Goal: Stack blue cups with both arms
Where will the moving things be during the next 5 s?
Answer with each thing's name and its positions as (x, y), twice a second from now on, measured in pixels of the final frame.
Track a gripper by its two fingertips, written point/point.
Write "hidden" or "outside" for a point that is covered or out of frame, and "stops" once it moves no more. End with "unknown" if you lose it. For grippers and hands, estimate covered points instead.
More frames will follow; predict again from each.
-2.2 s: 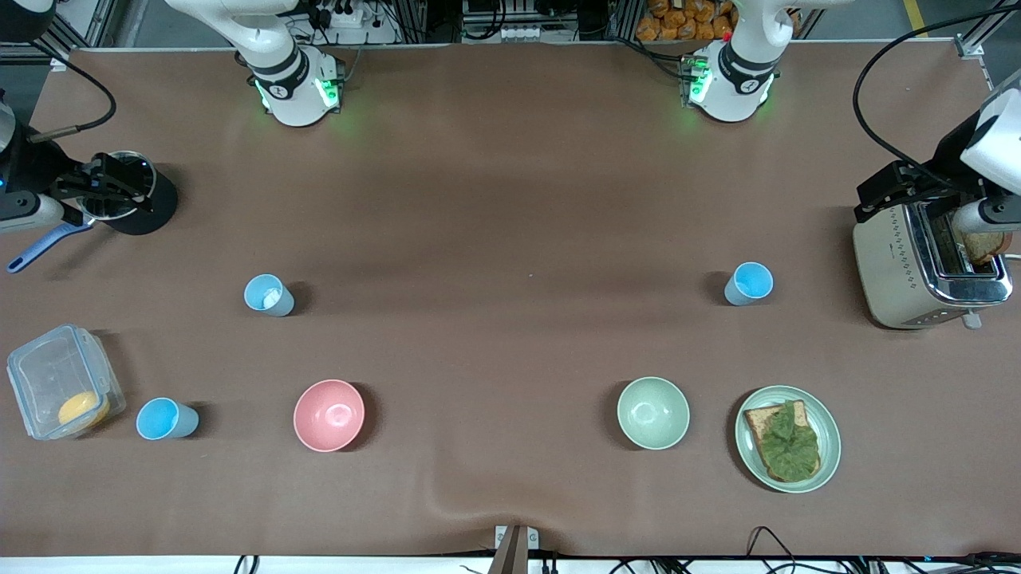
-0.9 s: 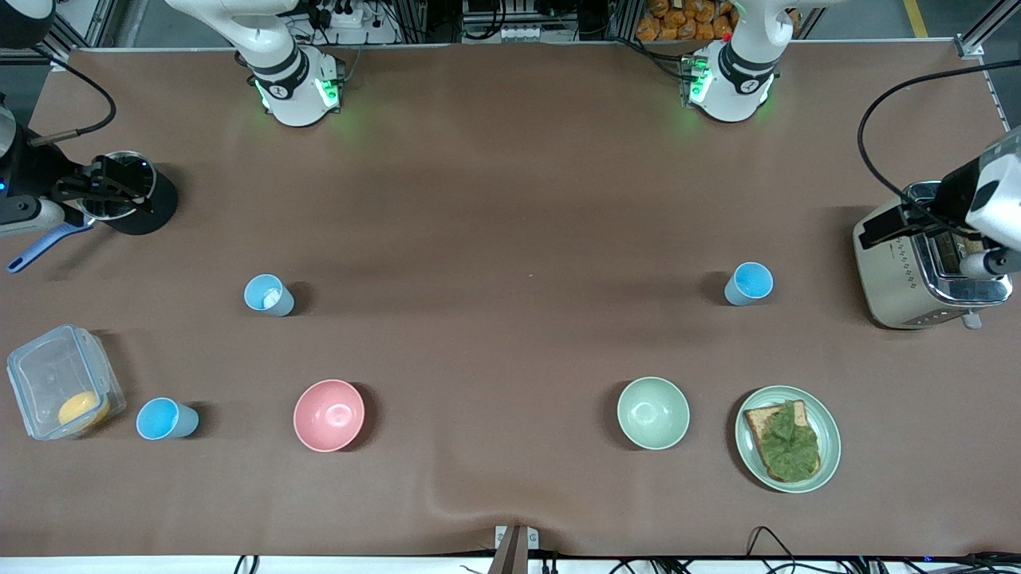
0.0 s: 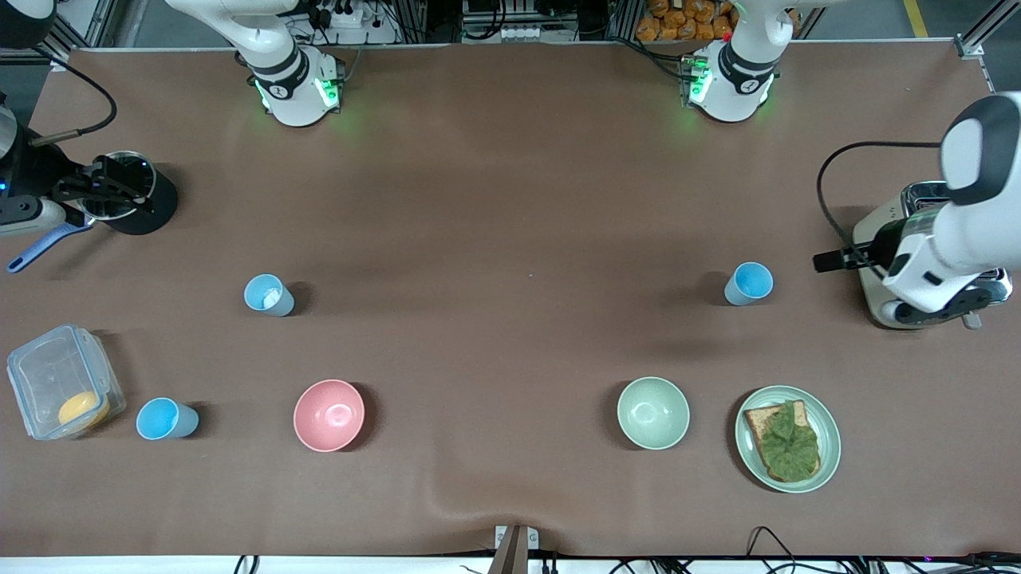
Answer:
blue cup: (268, 295) (268, 295) (268, 295) (268, 295) (268, 295) (268, 295) (268, 295) (262, 298) (263, 295) (325, 285) (430, 268)
blue cup: (748, 284) (748, 284) (748, 284) (748, 284) (748, 284) (745, 287) (759, 290) (775, 290) stops
robot's left gripper: (818, 264)/(870, 254) (784, 276)/(830, 267) (766, 282)/(811, 274) (752, 283)/(794, 275) (744, 286)/(780, 280) (753, 286)/(757, 286) (769, 289)/(770, 289) (786, 290)/(787, 290) stops
robot's right gripper: (86, 220)/(149, 209) (86, 220)/(149, 209) (87, 220)/(150, 208) (90, 223)/(152, 212) (157, 262)/(207, 252) (207, 286)/(250, 281) (223, 299)/(262, 297) (246, 301)/(255, 301) (245, 295)/(246, 295) (312, 285)/(313, 285) (421, 269)/(423, 269)

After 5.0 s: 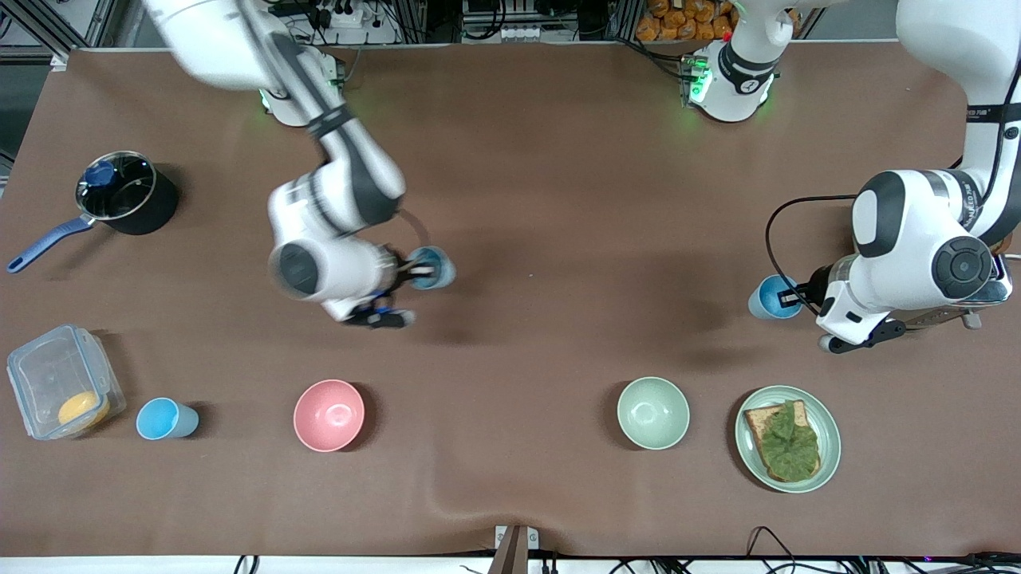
blue cup: (429, 268) (504, 263) (515, 260) (517, 257) (517, 257) (517, 258) (517, 258) hidden hidden hidden (515, 257)
blue cup: (775, 297) (774, 298) (771, 298) (737, 297) (658, 279) (580, 261) (517, 248) stops
robot's left gripper: (786, 297)/(787, 296) (785, 297)/(786, 297) (783, 297)/(784, 297) (749, 297)/(750, 296) (703, 289)/(705, 288) (611, 263)/(613, 262) (534, 244)/(536, 243) (528, 245)/(529, 245) (525, 245)/(529, 243) (510, 255)/(544, 242) (571, 280)/(615, 259)
robot's right gripper: (420, 269)/(422, 269) (494, 265)/(496, 265) (502, 262)/(503, 263) (494, 261)/(509, 261) (453, 253)/(495, 258) (328, 252)/(379, 250) (183, 232)/(241, 224) (111, 240)/(170, 235) (74, 244)/(132, 237) (68, 218)/(126, 210) (67, 219)/(126, 212)

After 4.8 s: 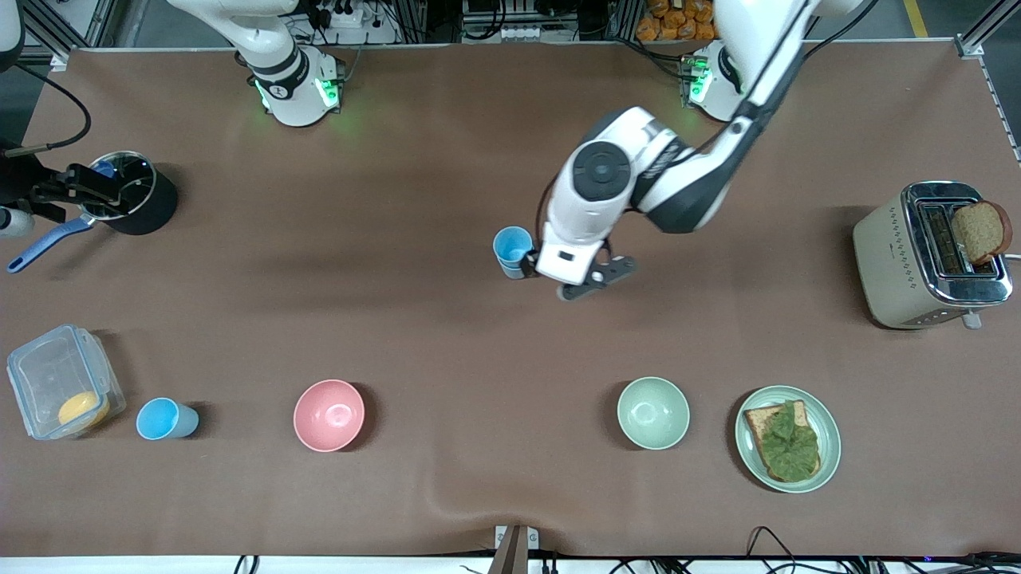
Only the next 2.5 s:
robot's left gripper: (535, 271)/(577, 252) (646, 286)/(695, 266) (740, 272)/(796, 260) (814, 239)/(877, 234) (851, 196)/(916, 190) (861, 191)/(929, 189)

